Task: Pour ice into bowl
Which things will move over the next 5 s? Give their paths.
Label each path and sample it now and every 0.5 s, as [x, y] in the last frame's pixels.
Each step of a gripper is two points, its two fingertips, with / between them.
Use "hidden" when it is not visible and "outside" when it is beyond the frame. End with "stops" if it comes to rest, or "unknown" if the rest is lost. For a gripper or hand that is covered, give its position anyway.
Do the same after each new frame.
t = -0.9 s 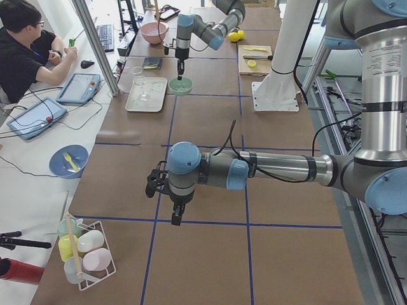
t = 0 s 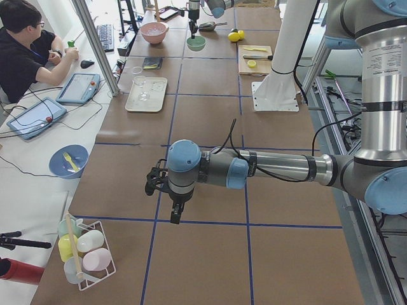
light green bowl: [196, 43] [203, 42] stops
robot's right gripper: [191, 41]/[191, 41] [200, 40]/[200, 40] [201, 41]/[201, 41] [199, 37]/[196, 33] [196, 17]/[193, 11] [205, 5]/outside [212, 7]/[210, 4] [213, 8]/[212, 4] [212, 7]/[210, 2] [208, 6]/[207, 0] [208, 6]/[207, 0]

